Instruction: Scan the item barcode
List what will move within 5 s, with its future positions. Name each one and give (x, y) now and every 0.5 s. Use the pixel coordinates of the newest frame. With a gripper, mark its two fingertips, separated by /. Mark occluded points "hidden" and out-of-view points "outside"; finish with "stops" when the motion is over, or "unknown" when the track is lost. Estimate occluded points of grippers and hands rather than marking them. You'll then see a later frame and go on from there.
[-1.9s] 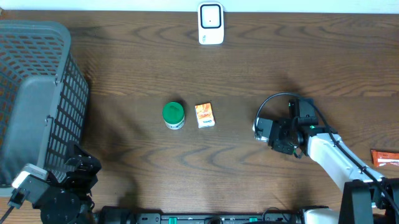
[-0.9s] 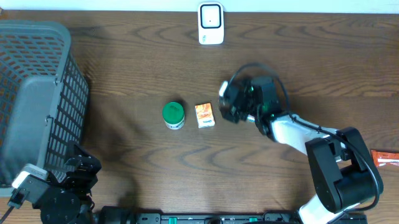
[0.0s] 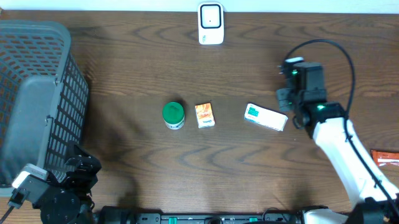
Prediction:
white and green box: (266, 117) (266, 117) (264, 121) hidden hidden (254, 117) (249, 116) stops
robot's right gripper: (289, 87)/(289, 87) (290, 105)/(290, 105) (275, 119)/(275, 119) (245, 142)/(245, 142) (231, 123)/(232, 122) (219, 127)/(237, 114) (236, 120)/(255, 98) (259, 78)/(286, 59) (259, 68)/(283, 44) (254, 109)/(268, 82) (253, 127)/(265, 100)

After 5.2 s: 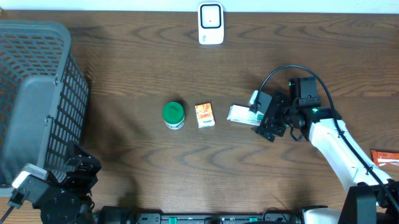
white and green box: (249, 116) (249, 116) (249, 116) (247, 116) (239, 102) (218, 89) (181, 98) (174, 101) (190, 93) (204, 71) (209, 29)
robot's right gripper: (252, 127)/(265, 101) (253, 131)/(265, 106) (253, 130)/(266, 106) (253, 124)/(258, 114) (249, 117)/(255, 109) (222, 98)/(226, 87) (183, 115)/(182, 103) (179, 110)/(179, 100) (196, 104)/(199, 97) (212, 84)/(217, 77) (217, 34)/(223, 27)

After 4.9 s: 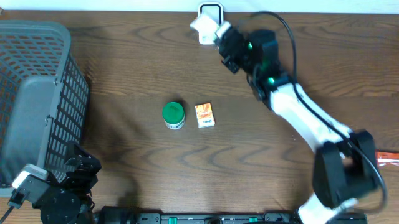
white and green box: (209, 29) hidden (216, 9) hidden hidden (359, 89) (360, 112) stops
robot's right gripper: (218, 41)/(225, 34) (221, 13)/(226, 7) (230, 18)/(233, 11) (237, 20)/(240, 13) (284, 42)/(291, 36) (354, 99)/(366, 99) (352, 106)/(381, 117) (273, 63)/(302, 62) (192, 102)/(220, 108) (190, 95)/(214, 114) (212, 118)/(228, 93)

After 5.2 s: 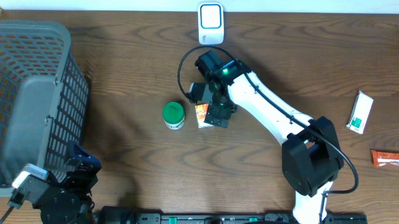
small orange and white packet: (205, 115) (205, 115) (205, 115) (204, 109) (202, 111) (201, 115) (208, 125) (211, 124) (205, 122) (225, 107) (237, 102)
robot's right gripper: (214, 123)/(220, 96) (207, 129)/(202, 102) (212, 127)/(207, 102) (205, 110)/(204, 102) (203, 105)/(203, 104) (198, 118)/(200, 118) (198, 120)/(211, 122) (207, 120)/(208, 120) (197, 119)/(199, 120) (224, 88)/(226, 89) (237, 92)/(239, 94)

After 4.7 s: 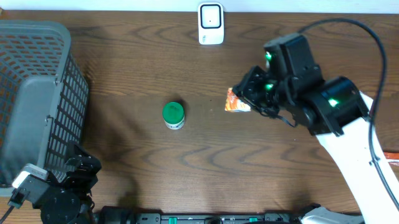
small orange and white packet: (238, 101) (237, 103) (222, 43) (212, 6) (218, 12) (213, 18) (208, 24) (221, 7) hidden hidden (382, 144)
robot's right gripper: (236, 91)/(238, 92) (236, 92)/(237, 94) (221, 37)/(223, 37) outside (219, 2)/(221, 2) (214, 12)/(216, 12) (206, 19)/(208, 18) outside (365, 23)/(368, 23) outside (347, 55)/(376, 73)

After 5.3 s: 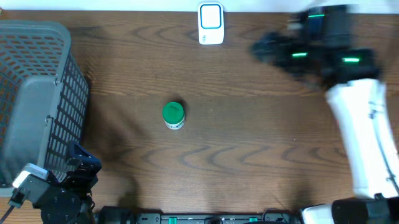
white jar with green lid: (174, 116) (174, 116) (174, 116) (175, 116) (179, 119) (193, 119) (208, 111) (206, 106) (205, 107) (205, 109) (204, 111)
robot's right gripper: (237, 51)/(264, 62) (172, 95)/(202, 106) (157, 97)/(186, 109) (160, 113)/(187, 123) (168, 119)/(185, 123) (188, 126)/(206, 123) (195, 112)/(214, 107) (195, 114)/(220, 109) (197, 113)/(215, 109) (197, 114)/(215, 111) (192, 118)/(212, 116)

